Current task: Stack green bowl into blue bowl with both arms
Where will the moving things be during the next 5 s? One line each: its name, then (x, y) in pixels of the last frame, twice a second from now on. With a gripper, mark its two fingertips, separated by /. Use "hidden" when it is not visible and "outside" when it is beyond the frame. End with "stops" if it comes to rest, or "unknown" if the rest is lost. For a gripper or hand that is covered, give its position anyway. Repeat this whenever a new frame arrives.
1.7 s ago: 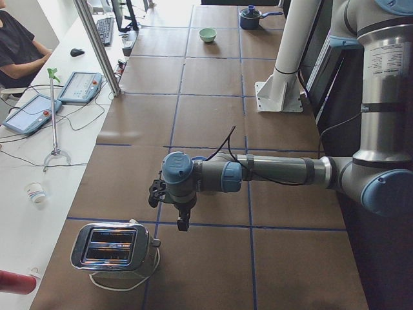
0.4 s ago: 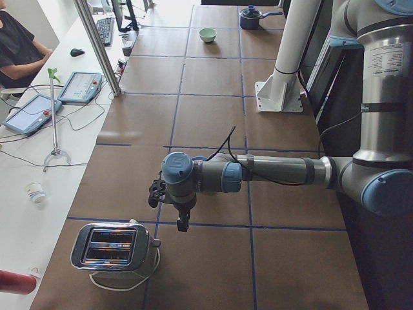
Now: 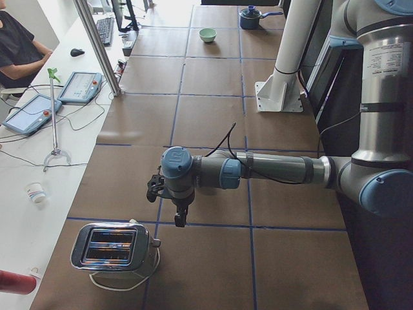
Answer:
blue bowl: (201, 169) (201, 169) (201, 169) (201, 169) (201, 169) hidden hidden (194, 111) (203, 94) (207, 90) (207, 91)
robot's left gripper: (182, 219)/(187, 196) (184, 194)/(188, 173) (190, 184)/(191, 164) (194, 190)/(193, 172) (200, 187)/(200, 173) (201, 180)/(201, 178) (199, 158)/(199, 157) (200, 113)/(200, 112) (211, 95)/(211, 95) (211, 96)/(211, 96) (207, 99)/(205, 92)

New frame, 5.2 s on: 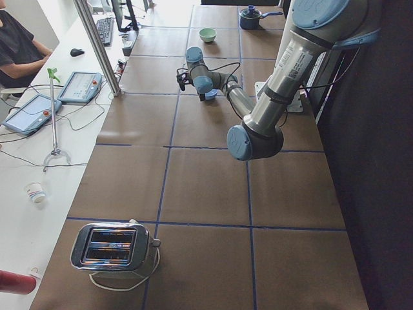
green bowl: (208, 35) (208, 35) (208, 35) (208, 35) (208, 35) (208, 34) (209, 33) (203, 44) (196, 56) (194, 66) (201, 75)
robot's left gripper: (203, 100)/(199, 89) (191, 101)/(186, 87) (190, 109)/(186, 94) (192, 117)/(189, 101) (192, 120)/(189, 104) (193, 121)/(190, 105) (193, 121)/(190, 105) (193, 128)/(190, 112) (184, 139)/(181, 125) (175, 153)/(175, 138) (172, 158)/(173, 143)
robot's right gripper: outside (203, 0)/outside (204, 15)/(204, 10) (208, 27)/(208, 23) (209, 31)/(209, 28) (209, 33)/(210, 31) (210, 31)/(210, 30) (198, 31)/(198, 31) (192, 48)/(192, 48) (198, 69)/(198, 69) (206, 78)/(206, 77)

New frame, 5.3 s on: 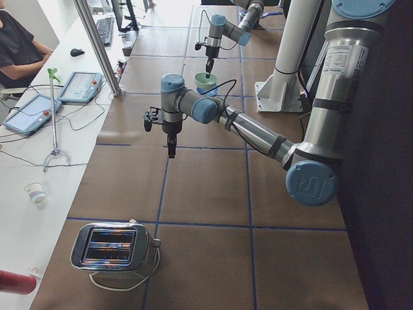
robot's left gripper: (172, 158)/(172, 143) (172, 158)/(172, 143) (172, 160)/(172, 145) (167, 164)/(169, 149) (165, 181)/(169, 163) (176, 209)/(179, 187) (190, 221)/(192, 198) (193, 226)/(195, 203) (195, 229)/(196, 206) (192, 229)/(194, 206) (190, 232)/(190, 208)
robot's right gripper: (209, 79)/(209, 79) (209, 80)/(209, 79) (202, 75)/(205, 72) (193, 59)/(195, 54) (190, 34)/(190, 28) (195, 13)/(193, 7) (198, 6)/(196, 1) (204, 4)/outside stops

